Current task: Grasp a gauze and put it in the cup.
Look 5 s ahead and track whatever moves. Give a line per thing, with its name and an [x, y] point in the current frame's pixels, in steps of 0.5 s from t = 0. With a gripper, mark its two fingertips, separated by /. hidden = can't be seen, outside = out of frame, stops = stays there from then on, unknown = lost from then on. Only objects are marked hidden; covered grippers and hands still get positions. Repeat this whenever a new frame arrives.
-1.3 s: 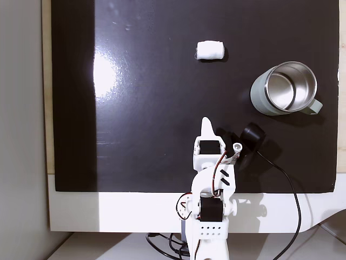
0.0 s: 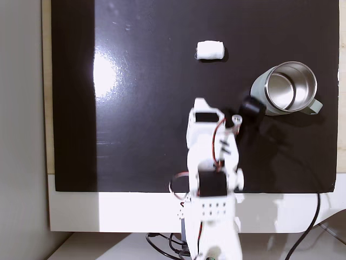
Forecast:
white gauze roll: [210, 50] [210, 50] [210, 50] [210, 50] hidden hidden hidden hidden hidden hidden [301, 72]
gripper: [197, 100]/[197, 100] [207, 69]/[214, 50] [211, 65]/[220, 39] [213, 62]/[223, 38] [208, 62]/[216, 39] [207, 61]/[211, 51] [208, 61]/[210, 56] [209, 53]/[210, 49] [213, 33]/[215, 28] [288, 51]/[292, 47] [312, 72]/[315, 67]

